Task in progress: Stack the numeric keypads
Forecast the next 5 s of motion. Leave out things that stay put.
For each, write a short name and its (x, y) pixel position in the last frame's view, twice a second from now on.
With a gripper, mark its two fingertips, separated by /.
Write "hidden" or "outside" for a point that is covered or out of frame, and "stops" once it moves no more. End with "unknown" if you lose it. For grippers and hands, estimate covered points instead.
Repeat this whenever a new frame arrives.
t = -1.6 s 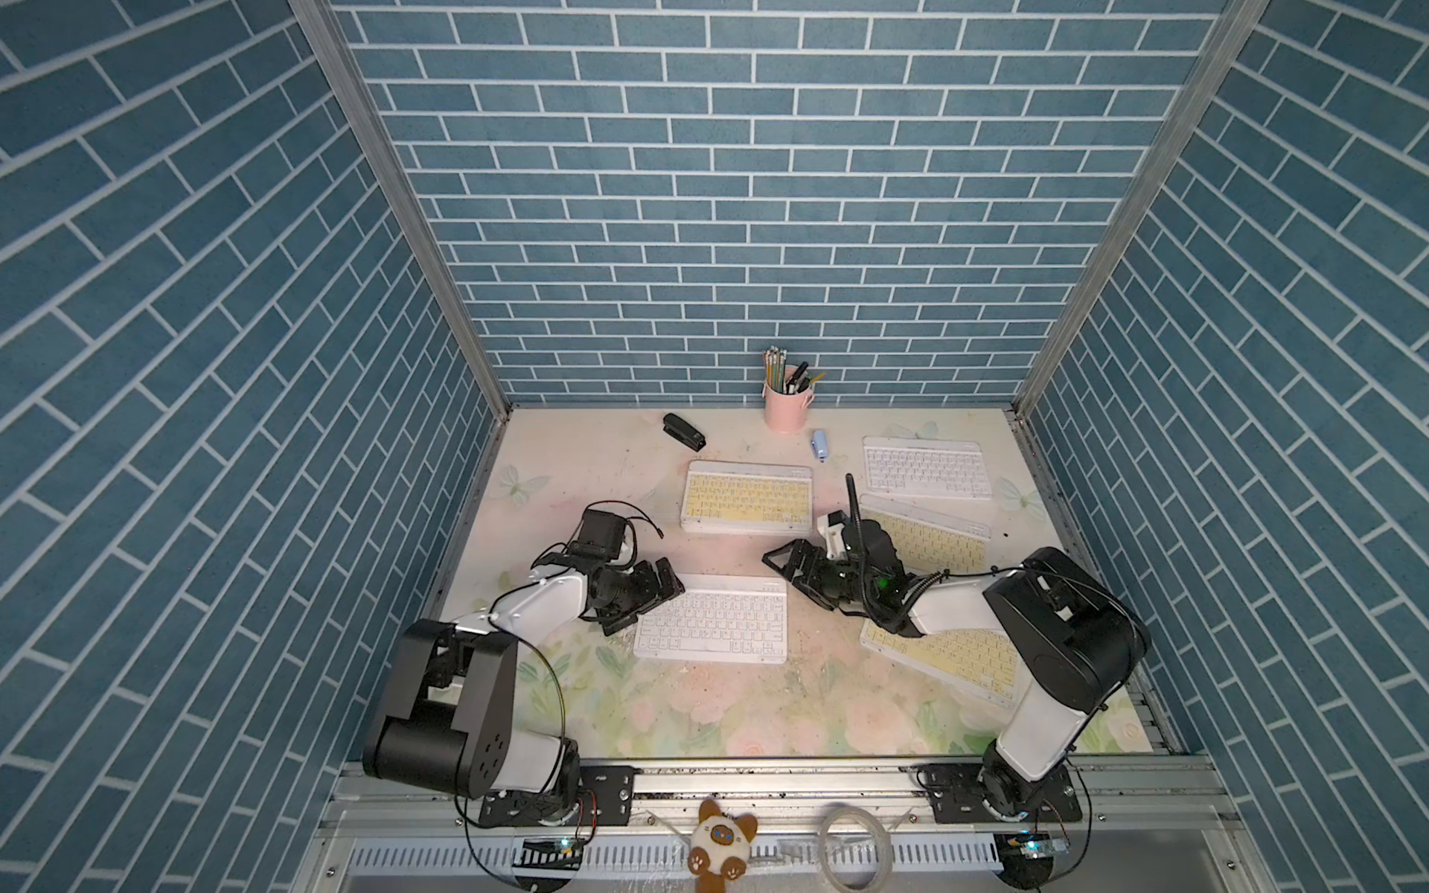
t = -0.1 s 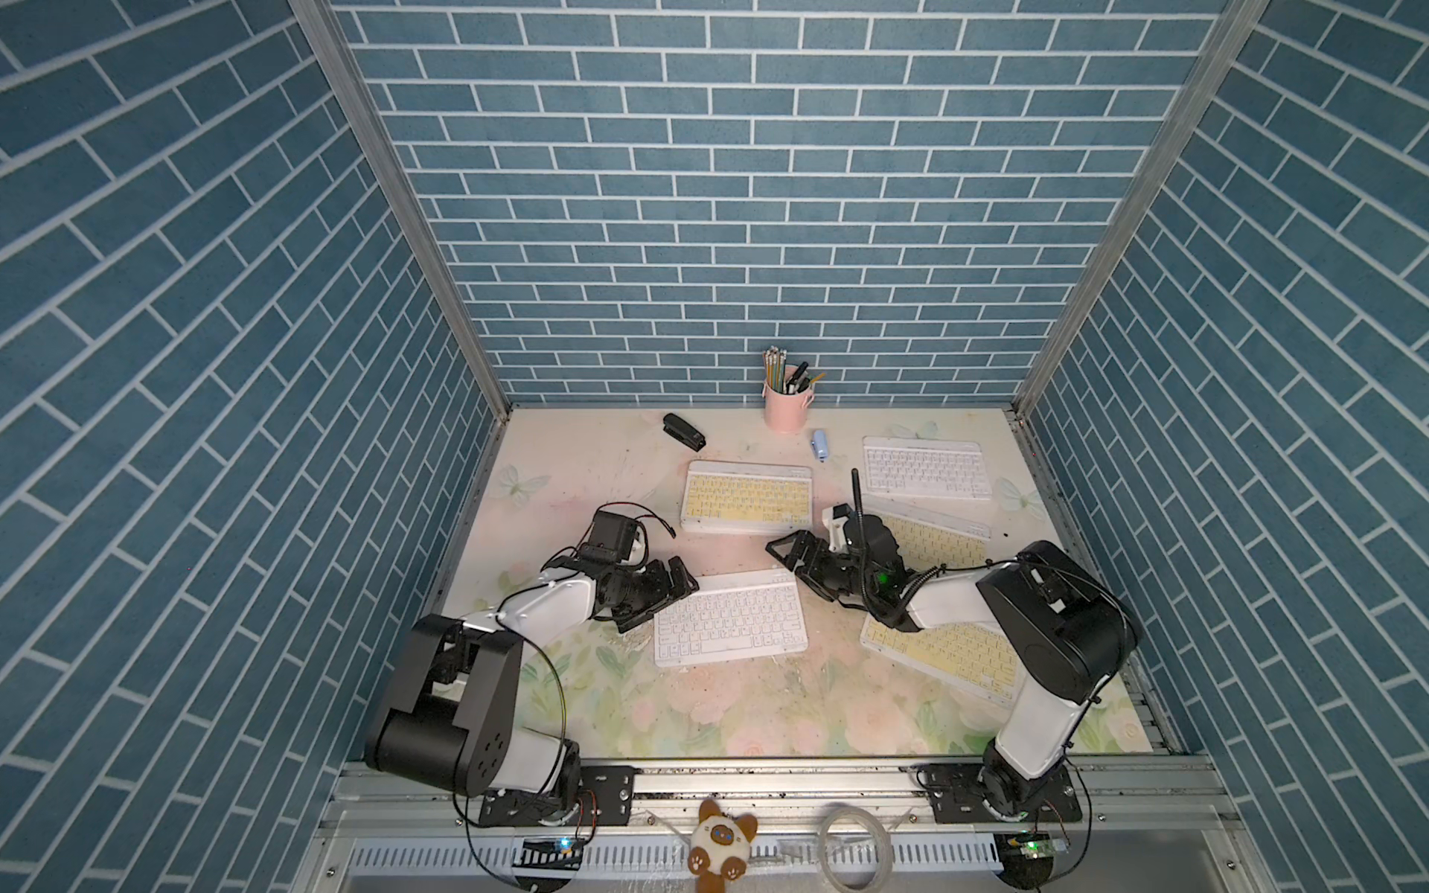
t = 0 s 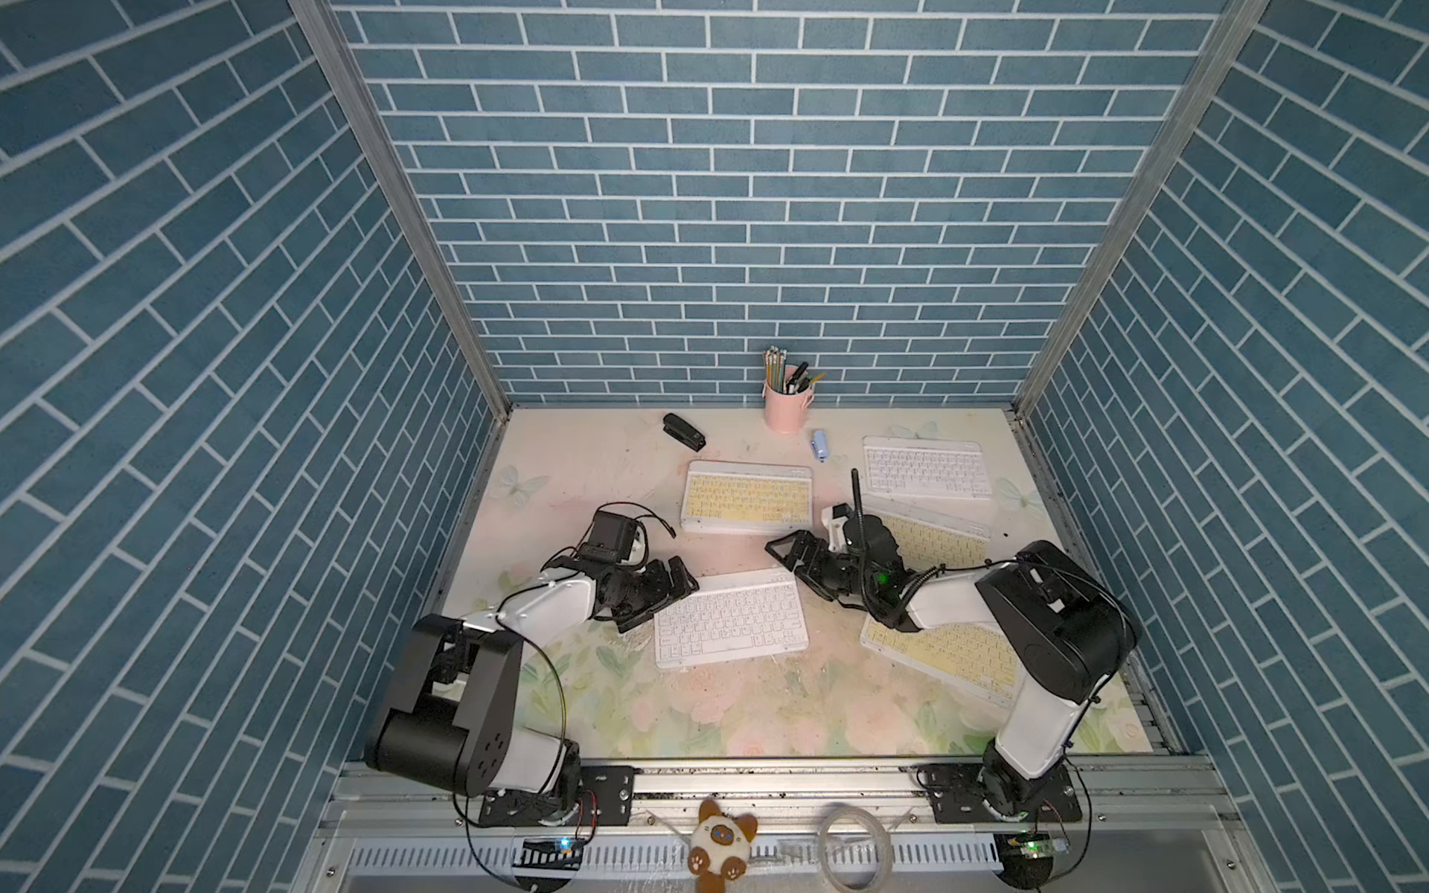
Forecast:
white keyboard: (730, 618) (731, 615) (733, 610) (735, 602) (737, 588) (735, 584) (738, 590) (742, 595) (738, 597) stops
robot's right gripper: (768, 546)/(795, 569) (767, 548)/(794, 571) (767, 538)/(791, 559) (769, 525)/(791, 545) (765, 503)/(784, 523) (763, 494)/(780, 515) (739, 503)/(753, 522) (779, 530)/(810, 549) (774, 568)/(811, 583) (769, 584)/(807, 597) (778, 540)/(813, 559)

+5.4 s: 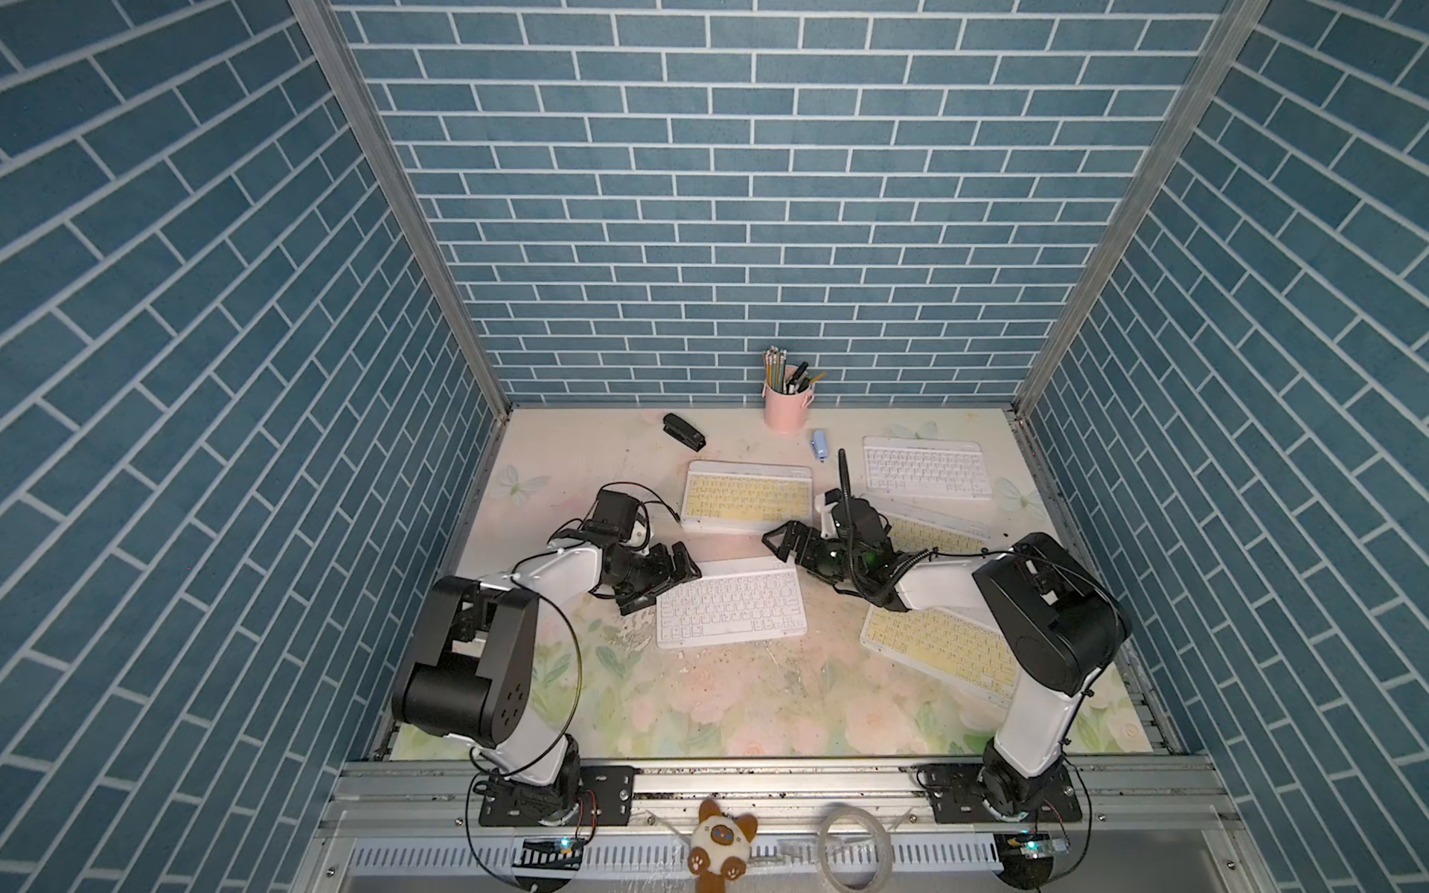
white keyboard: (730, 603) (730, 603) (728, 601) (724, 592) (719, 583) (714, 577) (708, 575) (704, 574) (700, 578) (694, 585) (694, 596)
robot's right gripper: (764, 538)/(797, 556) (761, 541)/(793, 559) (760, 537)/(789, 553) (755, 519)/(779, 531) (742, 497)/(763, 510) (742, 490)/(758, 505) (741, 486)/(755, 504) (748, 479)/(757, 503) (749, 486)/(759, 516) (731, 511)/(747, 536) (733, 554)/(742, 563)

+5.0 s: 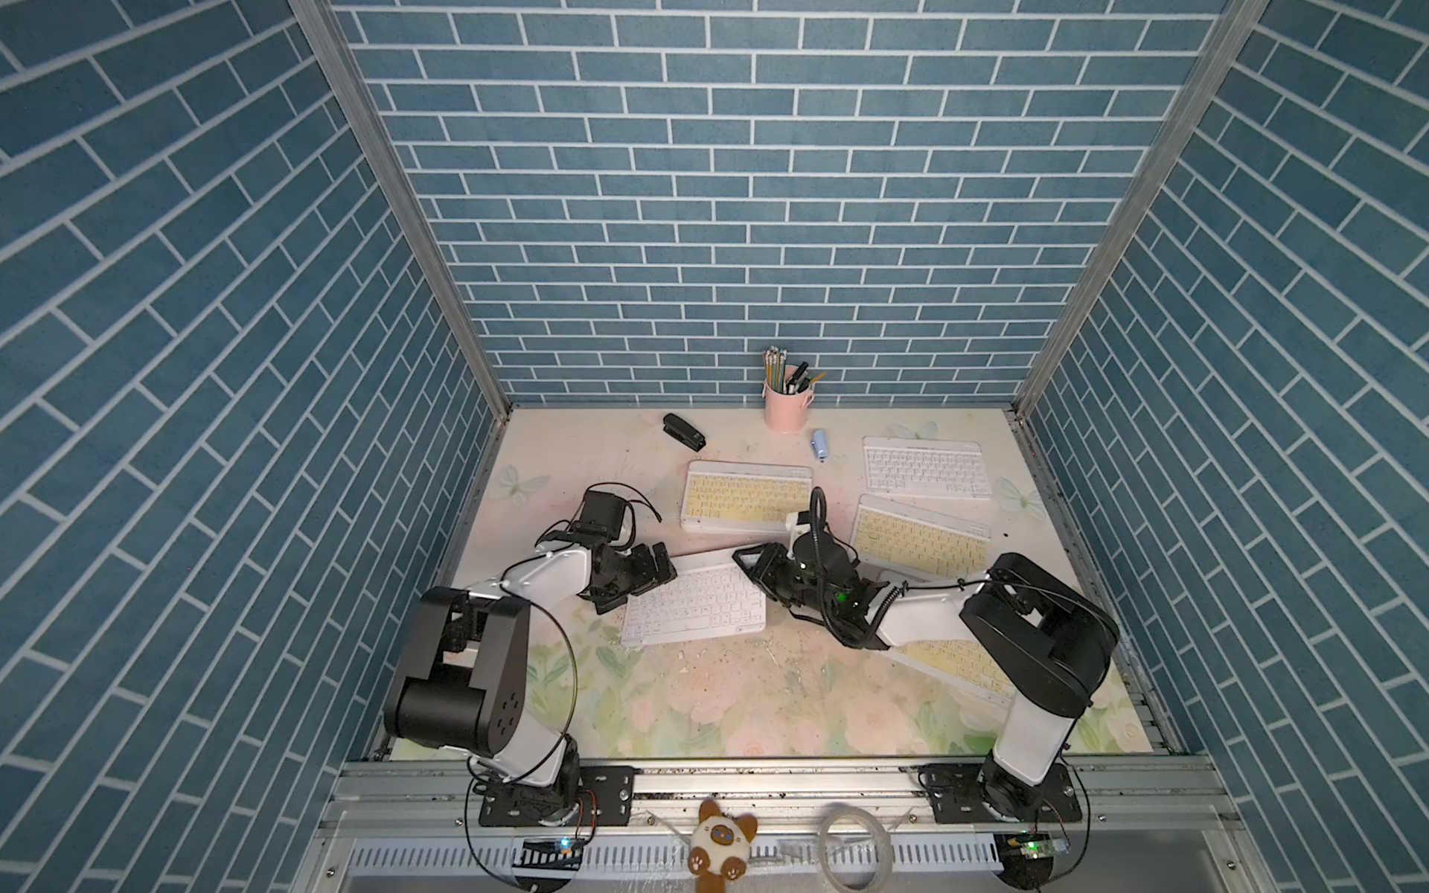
white keyboard: (694, 596) (694, 595) (702, 594) (723, 574) (743, 526) (759, 487) stops
robot's left gripper: (631, 598)/(677, 575) (637, 592)/(682, 569) (660, 575)/(696, 545) (645, 496)/(676, 466) (657, 476)/(683, 444) (666, 481)/(690, 448) (674, 477)/(698, 444) (674, 483)/(701, 452) stops
robot's right gripper: (733, 554)/(742, 563) (739, 567)/(742, 570) (739, 567)/(740, 568) (776, 533)/(778, 534) (809, 467)/(811, 468) (800, 455)/(801, 457) (797, 461)/(797, 462) stops

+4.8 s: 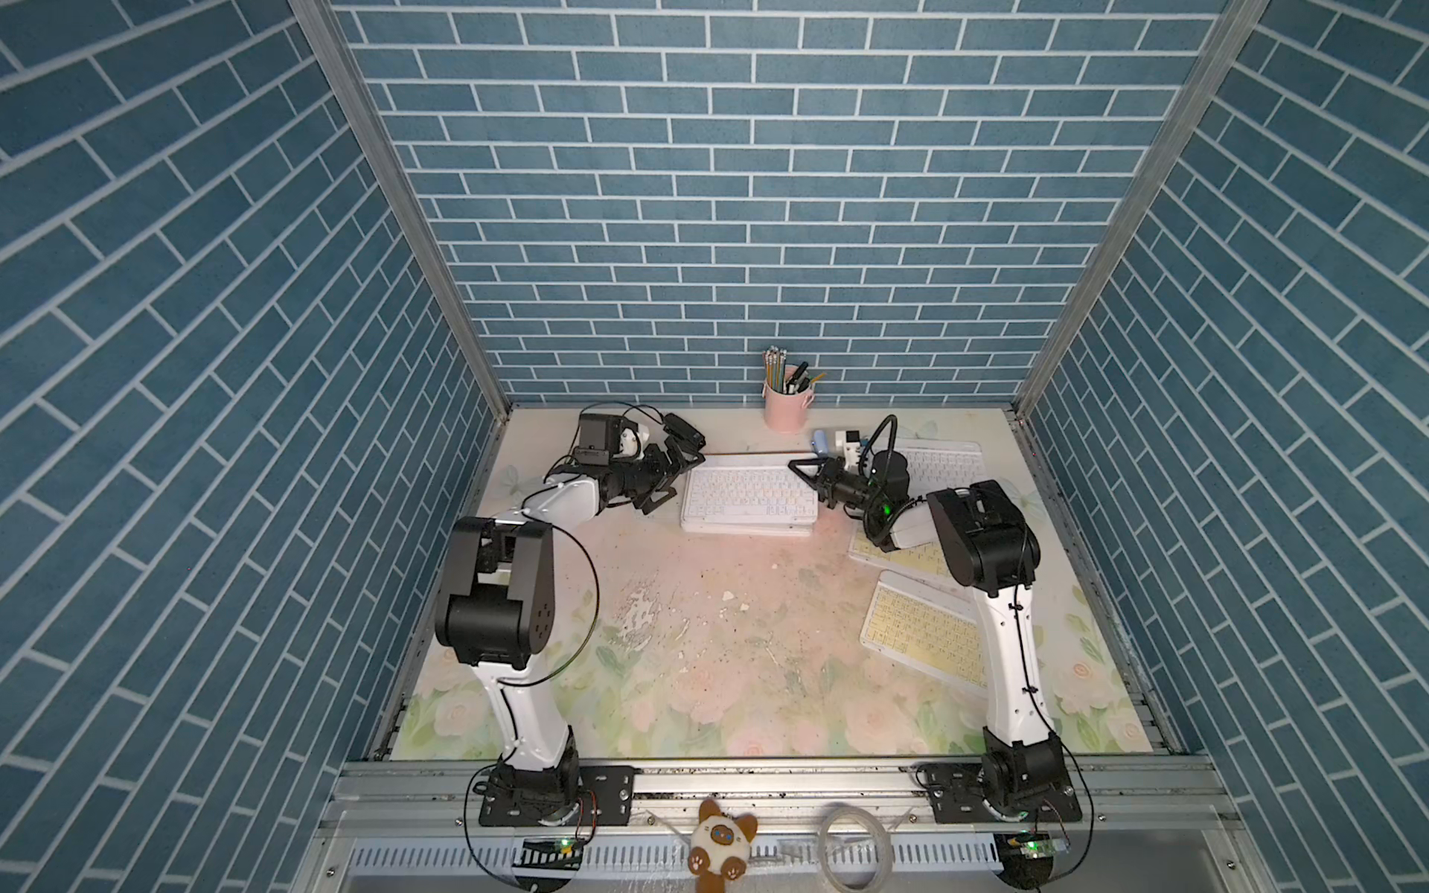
robot's right gripper: (792, 462)/(792, 467) (794, 472)/(796, 478) (796, 477)/(799, 483) (798, 479)/(803, 485) (801, 476)/(808, 482) (806, 484)/(819, 493) (811, 475)/(830, 485) (818, 477)/(855, 494) (801, 485)/(840, 500) (792, 485)/(834, 501) (786, 486)/(828, 502)

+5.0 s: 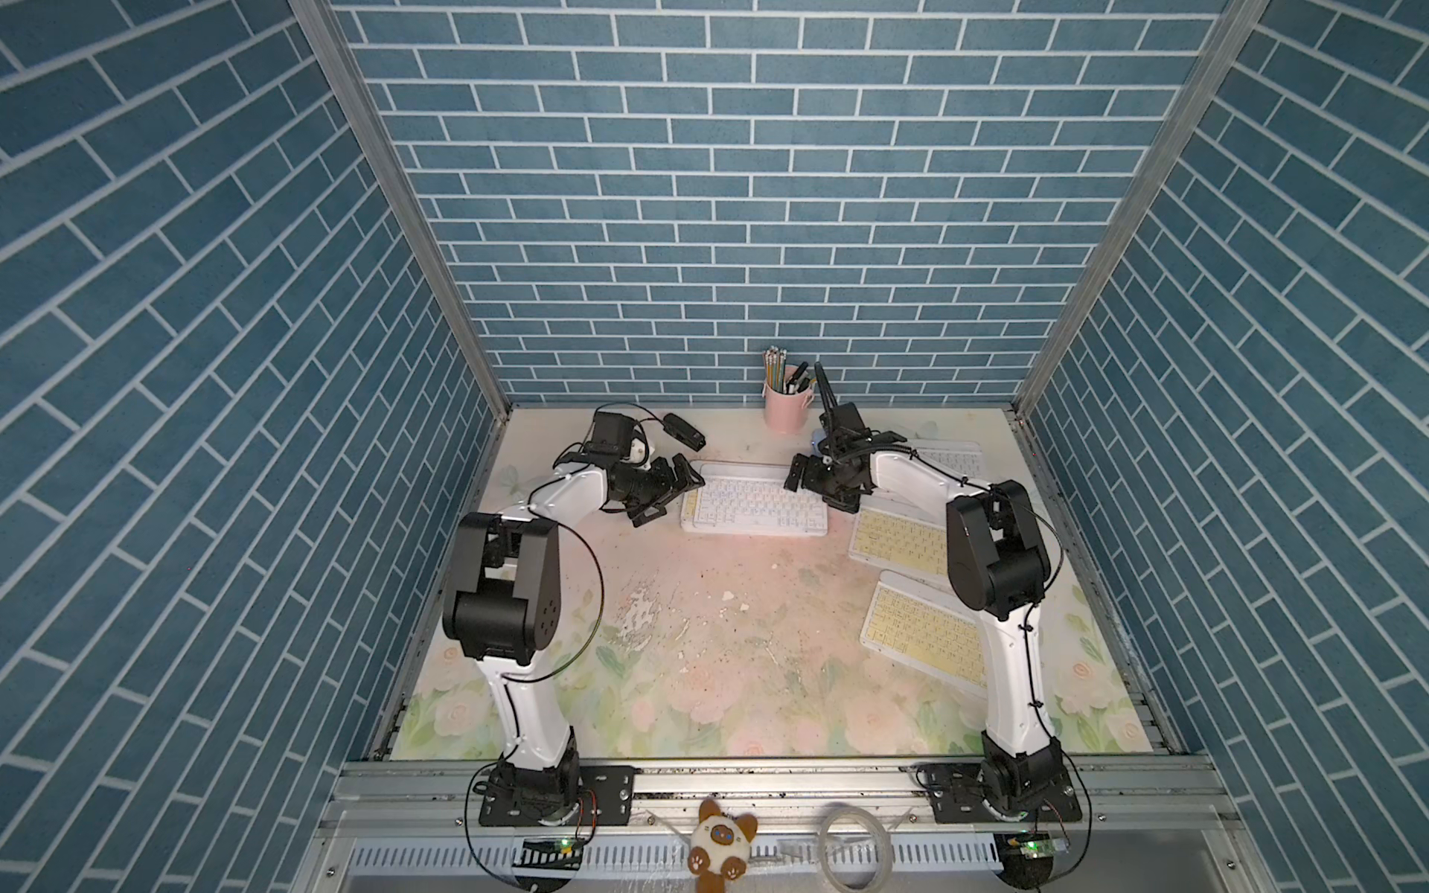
robot's left gripper: (666, 509)/(703, 482) (668, 509)/(704, 481) (670, 510)/(705, 481) (671, 510)/(705, 481) (671, 509)/(706, 481) (672, 509)/(706, 480) (671, 514)/(705, 485) (672, 538)/(704, 506) (710, 539)/(736, 503) (721, 528)/(745, 491) (721, 533)/(746, 496)
robot's right gripper: (786, 486)/(828, 502) (784, 486)/(827, 503) (779, 485)/(822, 503) (778, 483)/(821, 502) (774, 481)/(816, 501) (769, 480)/(812, 499) (771, 485)/(814, 504) (783, 494)/(828, 511) (793, 504)/(839, 521) (808, 500)/(854, 518) (805, 498)/(849, 516)

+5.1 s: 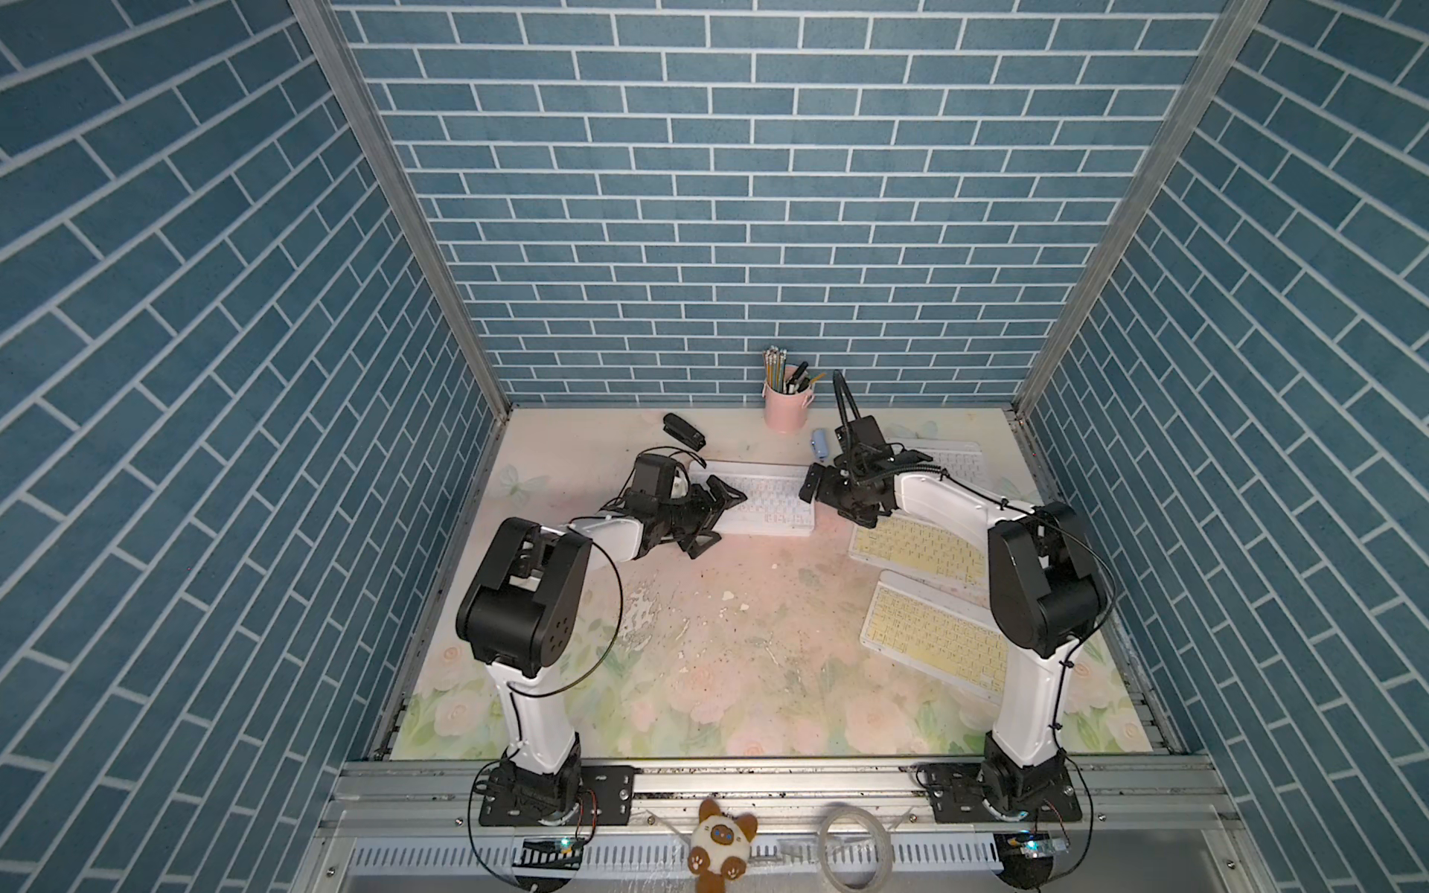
robot's left gripper: (719, 534)/(743, 497) (679, 522)/(702, 484) (671, 530)/(694, 492) (671, 536)/(695, 498) (672, 536)/(696, 499) (673, 537)/(696, 499) (674, 539)/(698, 502) (684, 529)/(717, 499) (752, 522)/(801, 527) (807, 512)/(855, 549) (811, 548)/(859, 576)
robot's right gripper: (801, 493)/(845, 512) (780, 475)/(823, 492) (775, 479)/(818, 493) (771, 478)/(815, 492) (768, 473)/(812, 487) (767, 475)/(811, 488) (767, 476)/(811, 489) (793, 472)/(840, 487) (892, 508)/(945, 532) (969, 591)/(1021, 630) (970, 614)/(1016, 660)

